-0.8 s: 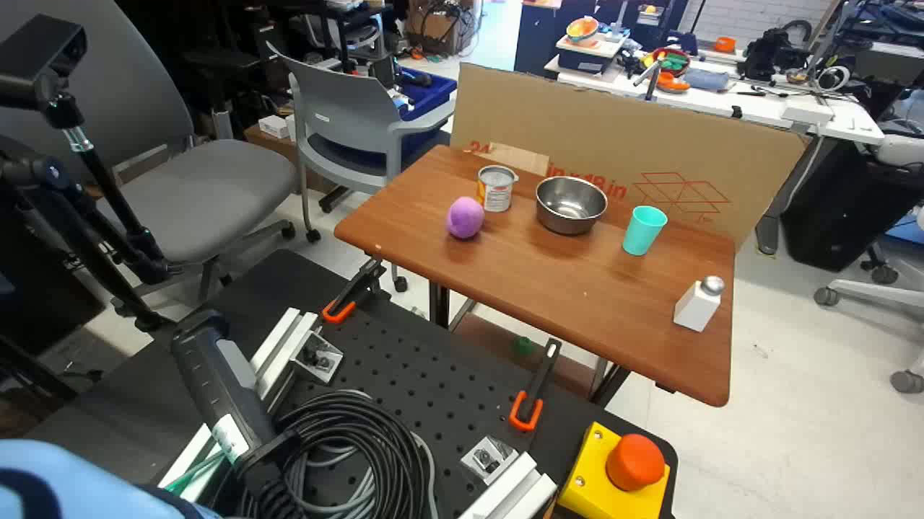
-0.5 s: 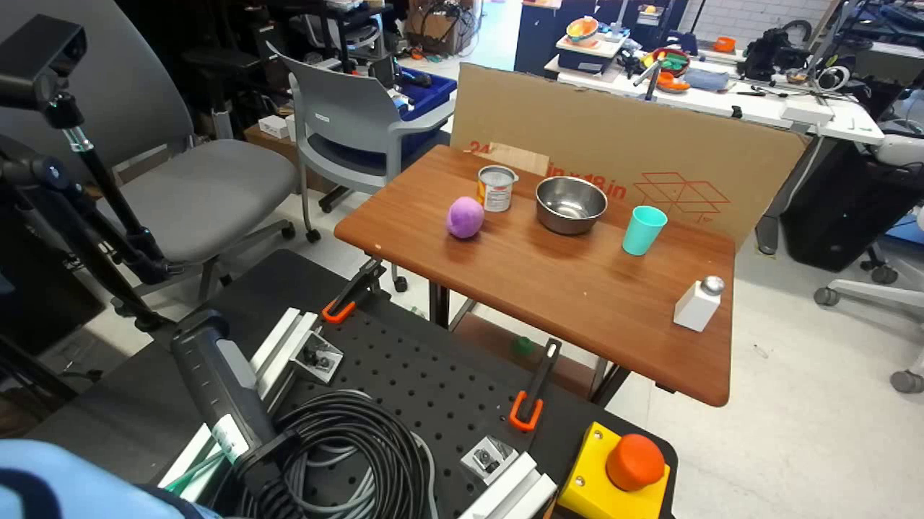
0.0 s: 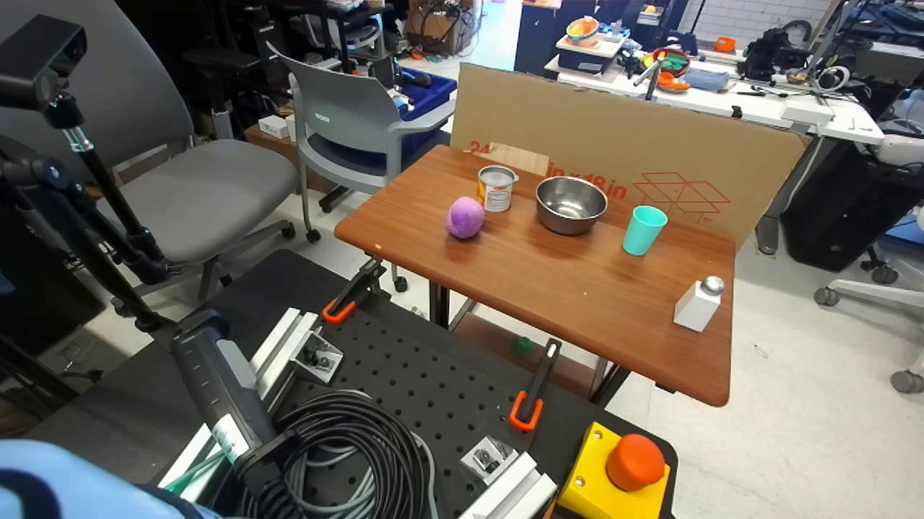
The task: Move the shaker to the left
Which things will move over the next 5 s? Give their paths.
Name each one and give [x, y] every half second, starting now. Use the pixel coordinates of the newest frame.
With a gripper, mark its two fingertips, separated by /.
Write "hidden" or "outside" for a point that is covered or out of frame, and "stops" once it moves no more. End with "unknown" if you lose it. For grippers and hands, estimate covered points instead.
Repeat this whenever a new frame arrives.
white shaker with silver cap: [699, 304] [699, 304] [699, 304] [699, 304] [699, 304] [699, 304] [697, 300] [691, 290] [608, 254] [540, 251] [525, 261]
gripper: [618, 11]/outside [671, 157]/[578, 109] [692, 240]/[614, 194] [728, 260]/[649, 223] [765, 292]/[680, 263] [759, 303]/[679, 277] [732, 311]/[679, 294] [713, 299]/[686, 291] [623, 249]/[601, 241] [545, 252]/[524, 243] [535, 265]/[514, 256]

